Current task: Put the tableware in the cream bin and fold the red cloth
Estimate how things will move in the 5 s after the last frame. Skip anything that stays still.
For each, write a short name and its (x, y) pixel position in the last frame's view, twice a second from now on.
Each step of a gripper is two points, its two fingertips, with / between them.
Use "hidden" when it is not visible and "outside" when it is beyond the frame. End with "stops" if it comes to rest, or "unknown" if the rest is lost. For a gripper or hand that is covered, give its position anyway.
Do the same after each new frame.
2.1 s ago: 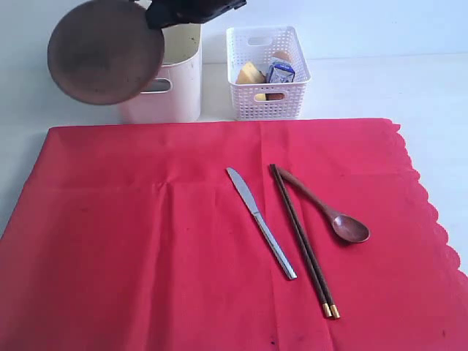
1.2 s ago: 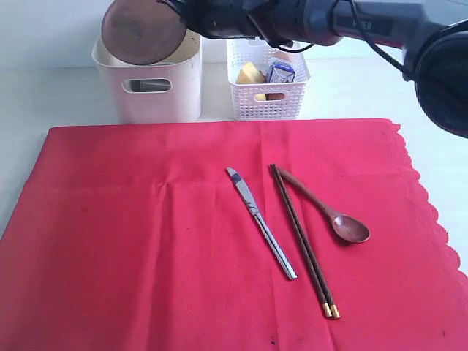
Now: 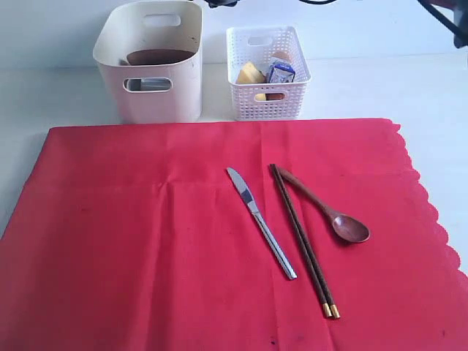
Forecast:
brown wooden spoon: (325, 207) (325, 207) (325, 207) (325, 207) (325, 207) (325, 207) (327, 207) (329, 179) (306, 108) (240, 44) (182, 9)
robot's right gripper: outside outside (219, 12)/(220, 12) (308, 86)/(308, 86) (312, 179)/(312, 179) (296, 203)/(314, 190) (302, 205)/(312, 197) (328, 181)/(333, 177) (289, 96)/(295, 93) (221, 36)/(227, 34) outside

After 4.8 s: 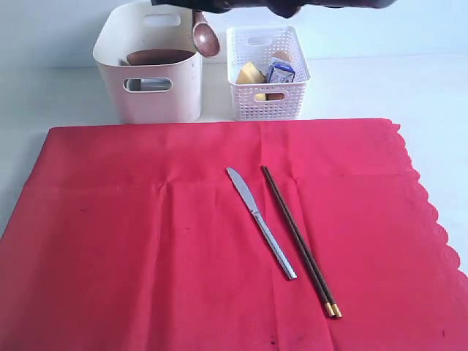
brown wooden spoon: (197, 11) (159, 6) (154, 31) (150, 56) (145, 70) stops
robot's right gripper: outside outside (144, 11)/(149, 10) (132, 18)/(161, 9) (141, 17)/(174, 9) (149, 10)/(180, 2) (173, 6)/(181, 4) (194, 21)/(195, 21) (214, 13)/(215, 13) (230, 54)/(230, 54) (329, 152)/(329, 152)

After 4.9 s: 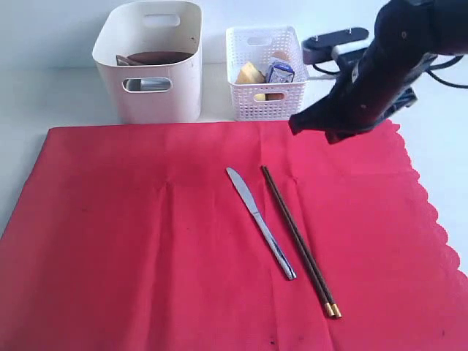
dark gold-tipped chopstick: (297, 241) (297, 241) (297, 241) (297, 241) (297, 241) (300, 237) (306, 229) (296, 204) (280, 175) (267, 152) (263, 146)
dark gold-tipped chopstick: (302, 241) (302, 241) (302, 241) (302, 241) (302, 241) (307, 238) (314, 230) (303, 206) (287, 177) (275, 153) (270, 148)
robot's right gripper: (319, 127)/(319, 126) (317, 162)/(317, 162) (281, 201)/(283, 200) (276, 224)/(301, 210) (279, 231)/(298, 219) (283, 228)/(292, 223) (287, 218)/(295, 213) (270, 184)/(279, 179) (258, 155)/(266, 150) (250, 142)/(259, 138) (250, 142)/(258, 137)

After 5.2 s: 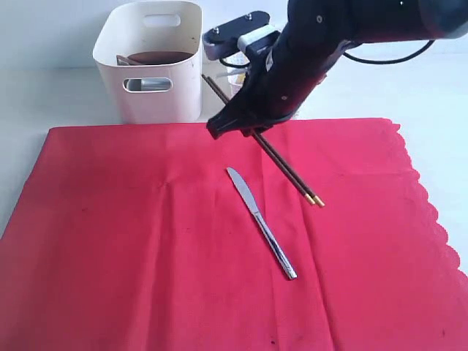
dark gold-tipped chopstick: (257, 139) (227, 86) (197, 49) (167, 24) (150, 14) (151, 26) (151, 34) (151, 35) (142, 37) (121, 45) (112, 58)
dark gold-tipped chopstick: (265, 141) (234, 87) (203, 49) (172, 25) (155, 14) (155, 26) (155, 34) (155, 35) (150, 35) (136, 38) (118, 51)
robot's right gripper: (242, 132)/(251, 127) (207, 50)/(217, 46) (172, 20)/(182, 17) outside outside outside (142, 24)/(150, 21) (141, 24)/(150, 21) (142, 26)/(150, 23) (129, 35)/(163, 21) outside

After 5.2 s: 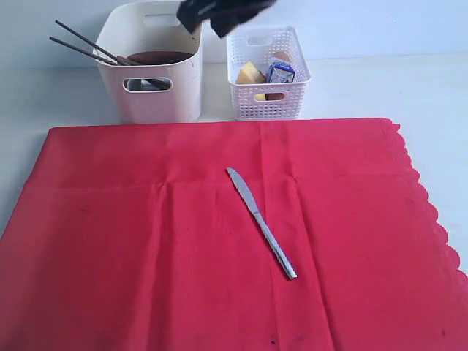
dark gold-tipped chopstick: (109, 64) (109, 64) (109, 64) (109, 64) (109, 64) (109, 64) (109, 64) (109, 63) (113, 58) (123, 48) (128, 46)
dark gold-tipped chopstick: (111, 56) (111, 56) (111, 56) (111, 56) (111, 56) (111, 56) (111, 56) (111, 56) (115, 53) (125, 45) (130, 45)
silver table knife: (262, 224) (262, 224) (261, 224) (256, 214) (235, 164) (189, 72) (162, 11) (147, 14) (133, 46) (117, 71) (117, 71)
robot's right gripper: (214, 23)/(214, 23) (248, 201)/(258, 193) (242, 231)/(264, 210) (249, 224)/(255, 219) (237, 181)/(243, 175) (173, 66)/(179, 61) outside outside (128, 24)/(161, 11) (136, 29)/(163, 19) (152, 16)/(152, 16)

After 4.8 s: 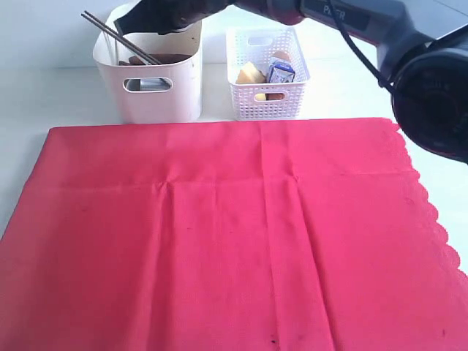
robot's left gripper: outside outside outside outside outside outside outside outside (15, 137)/(16, 137) (79, 173)/(123, 173) (70, 171)/(128, 177)
robot's right gripper: (148, 20)/(155, 17) (154, 14)/(155, 14) (171, 24)/(171, 23) (216, 49)/(216, 49) (256, 121)/(256, 121) (275, 149)/(275, 149) (279, 149)/(279, 149) (279, 149)/(279, 149) (279, 150)/(279, 150) (280, 156)/(280, 156) (280, 158)/(281, 157)

